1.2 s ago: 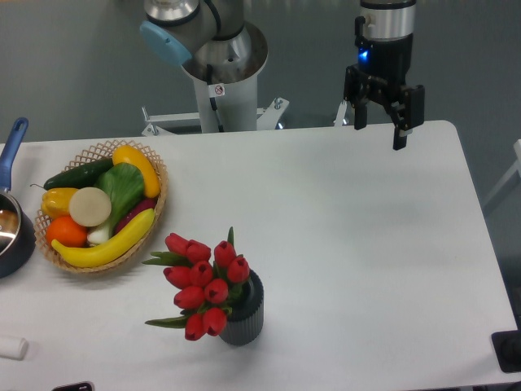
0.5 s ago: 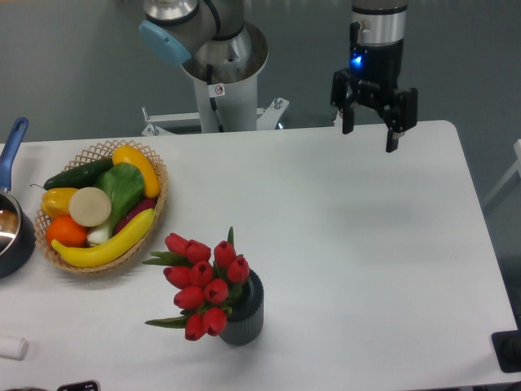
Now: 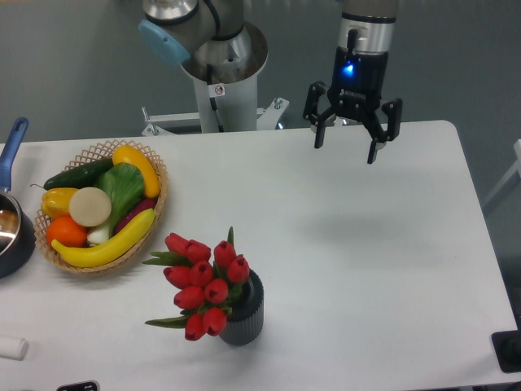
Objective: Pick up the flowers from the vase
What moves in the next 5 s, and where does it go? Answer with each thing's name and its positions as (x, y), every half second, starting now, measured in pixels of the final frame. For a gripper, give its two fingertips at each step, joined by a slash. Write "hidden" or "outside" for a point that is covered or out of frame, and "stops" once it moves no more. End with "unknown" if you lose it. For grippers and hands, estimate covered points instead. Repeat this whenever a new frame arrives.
gripper: (366, 163)/(316, 149) (339, 185)/(290, 169) (314, 220)/(269, 198) (287, 242)/(245, 215) (271, 261)/(231, 230) (260, 280)/(223, 246) (256, 294)/(219, 259) (247, 302)/(212, 265) (237, 301)/(210, 272) (232, 298)/(216, 280) (229, 295)/(217, 283)

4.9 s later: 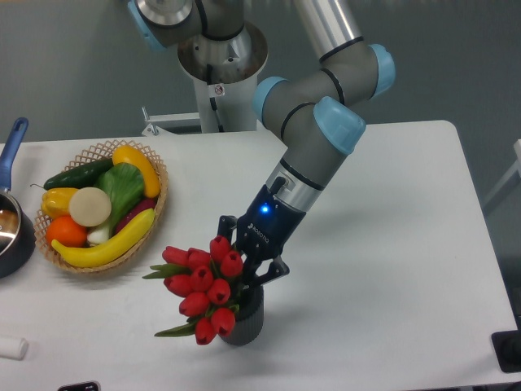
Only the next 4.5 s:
red tulip bouquet: (209, 288) (212, 284) (219, 274) (226, 268) (233, 263) (253, 245) (285, 231) (332, 222) (376, 224) (392, 225)
gripper: (229, 296)/(217, 282) (229, 293)/(216, 280) (232, 281)/(218, 268) (241, 279)/(224, 266) (241, 279)/(222, 265) (250, 266)/(229, 252) (283, 243)/(260, 229) (333, 235)/(309, 222) (379, 245)/(354, 234) (389, 243)/(365, 233)

